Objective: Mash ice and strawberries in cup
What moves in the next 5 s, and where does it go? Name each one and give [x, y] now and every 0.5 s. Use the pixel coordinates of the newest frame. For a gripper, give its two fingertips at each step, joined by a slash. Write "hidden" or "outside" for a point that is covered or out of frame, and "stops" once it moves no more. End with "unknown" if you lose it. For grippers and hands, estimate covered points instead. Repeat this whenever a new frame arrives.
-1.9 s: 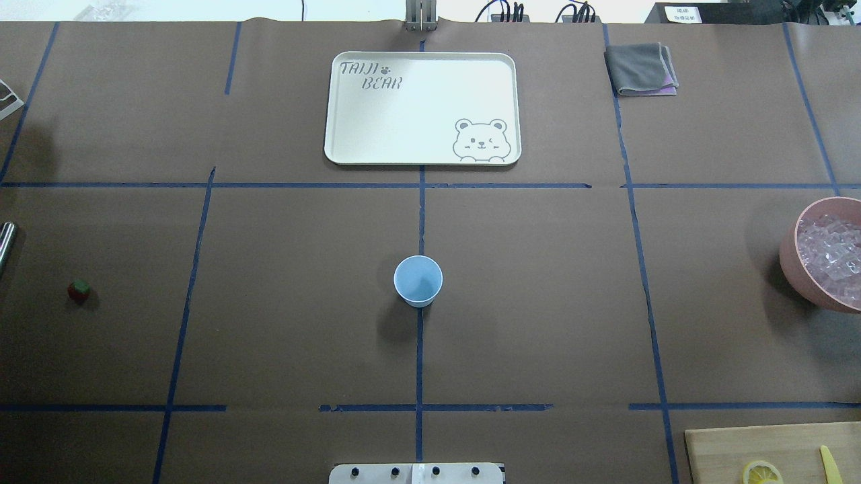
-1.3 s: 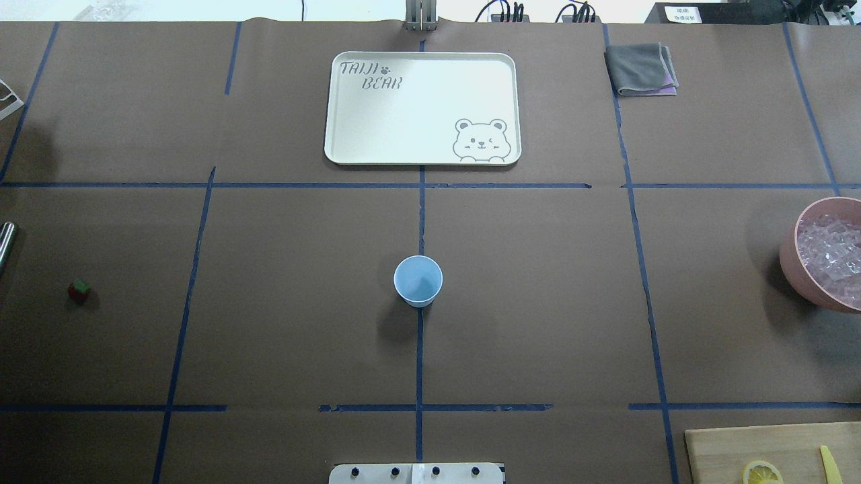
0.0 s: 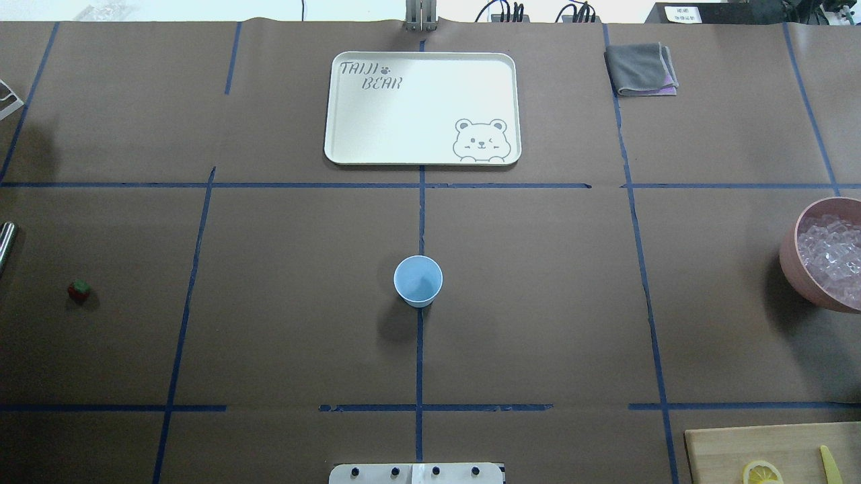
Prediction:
clear ice cube: [842, 251] [842, 251] [842, 251] [842, 251] [842, 251] [842, 251] [842, 251] [842, 251] [844, 250] [848, 246] [845, 227]
robot's right gripper: outside [836, 224]/outside [826, 230]/outside [826, 234]/outside [829, 238]/outside [828, 239]/outside [829, 240]/outside [830, 244]/outside [834, 245]/outside [845, 247]/[858, 245] outside

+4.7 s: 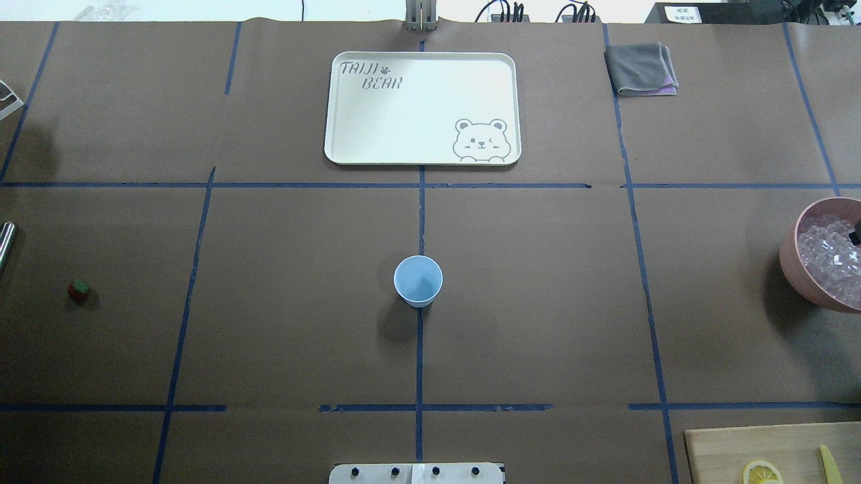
clear ice cube: [853, 243] [838, 212] [819, 181] [723, 172] [583, 206] [485, 242] [418, 269] [417, 277] stops
robot's right gripper: [851, 243]/outside outside [816, 179]/[831, 177] [704, 167]/[719, 166] [559, 210]/[574, 210] [449, 245]/[464, 246] [415, 269]/[430, 269] [411, 284]/[430, 284] [396, 279]/[451, 278] [453, 245]/[509, 243] [592, 217]/[647, 206]

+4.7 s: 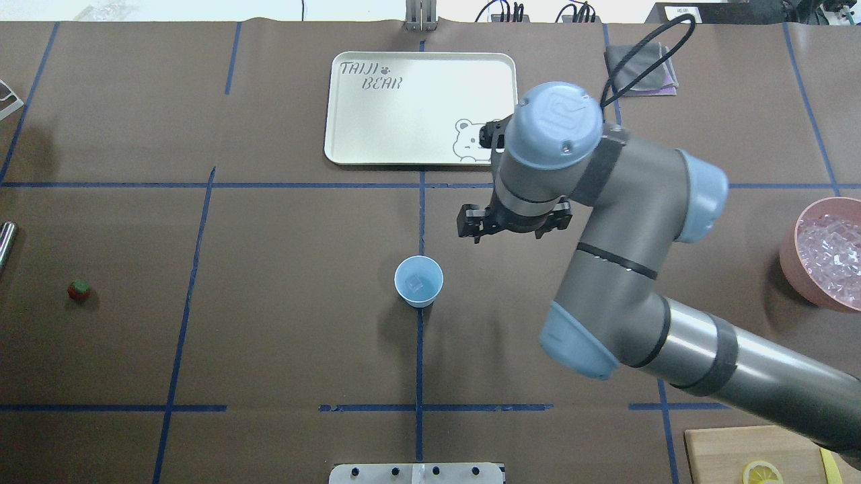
clear ice cube: [831, 268] [831, 268] [831, 268] [831, 268] [831, 268] [831, 268] [831, 268] [831, 268] [826, 238] [819, 200] [788, 171]
robot's right gripper: [513, 232]/[568, 225] [673, 209]/[726, 193] [794, 221]/[839, 200] [825, 240]/outside [839, 256]/outside [836, 259]/outside [830, 263]/outside [832, 267]/[853, 253] [835, 263]/[846, 255] [836, 224]/[850, 217] [789, 164]/[807, 160]

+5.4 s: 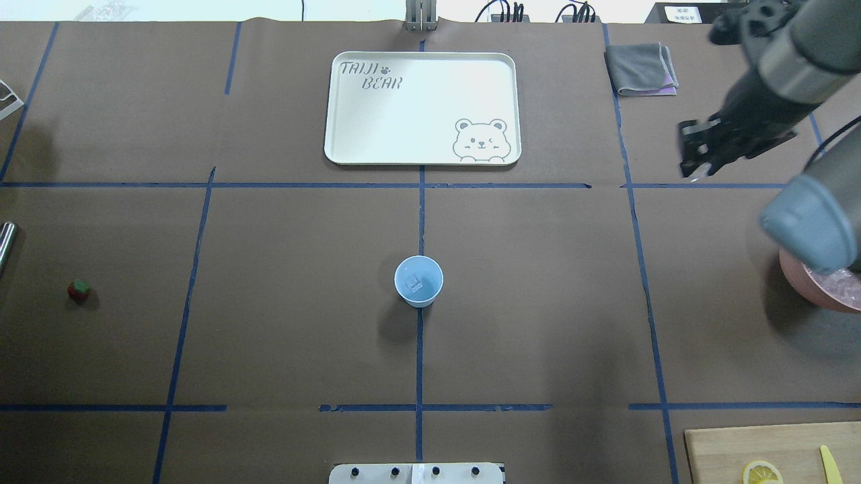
clear ice cube: [698, 173] [566, 219] [434, 257] [422, 270] [418, 279] [417, 285] stops
robot's right gripper: [683, 174]/[703, 173] [542, 224]/[562, 225] [432, 255]/[451, 257] [403, 271]/[421, 273] [408, 276]/[427, 278] [394, 268]/[445, 273] [453, 214]/[510, 218] [612, 178]/[667, 169] [781, 184]/[829, 163] [839, 219]/outside [842, 235]/outside

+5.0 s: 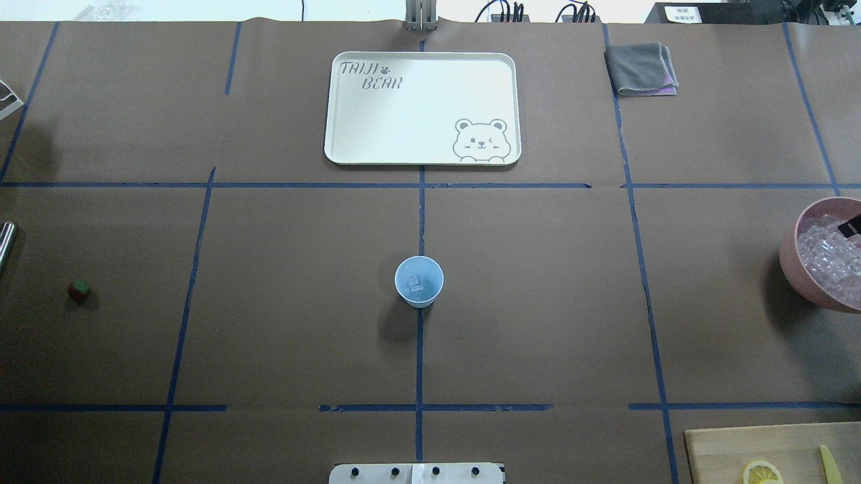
clear ice cube: [853, 270] [853, 270] [854, 269] [855, 269] [855, 268] [852, 241] [759, 201] [617, 214] [478, 239] [424, 264] [418, 279]
robot's right gripper: [841, 236]/outside [844, 267]/outside [848, 278]/outside [851, 282]/outside [859, 274]/outside [852, 242]/outside [763, 199]/[775, 197] [614, 208]/[627, 208] [470, 233]/[483, 234] [410, 263]/[423, 265] [411, 275]/[424, 277]

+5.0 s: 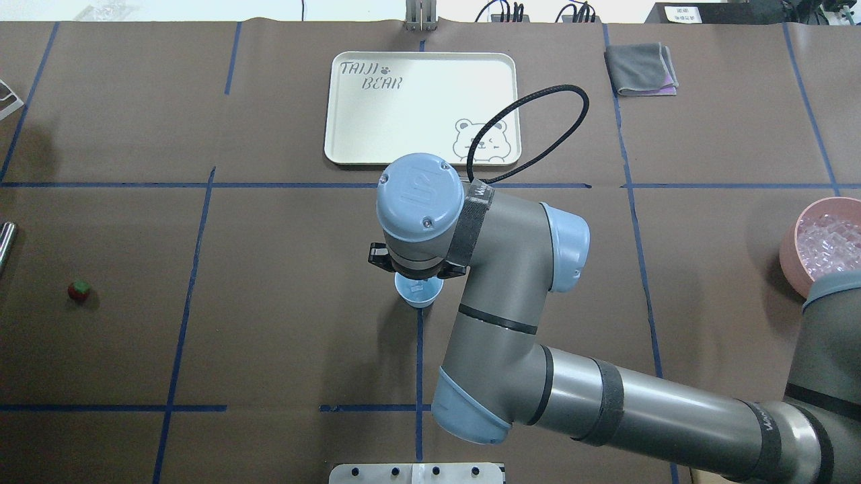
robot's right gripper: [411, 275]/[424, 277] [393, 283]/[438, 288] [386, 282]/[441, 288] [406, 240]/[461, 247] [519, 168]/[573, 169] [695, 138]/[746, 127] outside outside outside stops

